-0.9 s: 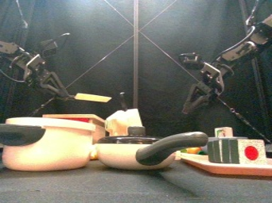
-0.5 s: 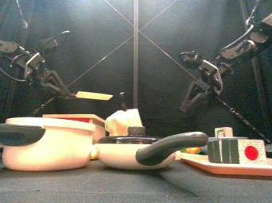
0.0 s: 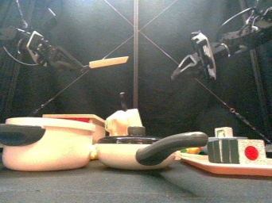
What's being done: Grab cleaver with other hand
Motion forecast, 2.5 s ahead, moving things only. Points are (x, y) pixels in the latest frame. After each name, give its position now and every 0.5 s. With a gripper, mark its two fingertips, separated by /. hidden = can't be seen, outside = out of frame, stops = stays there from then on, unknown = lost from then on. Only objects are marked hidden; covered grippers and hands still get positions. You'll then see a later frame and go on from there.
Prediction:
toy cleaver with black handle: (103, 64) (113, 62) (120, 53) (127, 54) (134, 56) (139, 57)
left gripper: (84, 67)/(82, 70) (94, 65)/(93, 68) (103, 56)/(102, 59) (110, 57)/(109, 60) (116, 58)/(116, 61) (122, 59)/(121, 62)
right gripper: (171, 77)/(173, 80) (166, 52)/(168, 54) (162, 42)/(165, 56) (159, 45)/(164, 55) (156, 49)/(163, 53) (153, 51)/(162, 52)

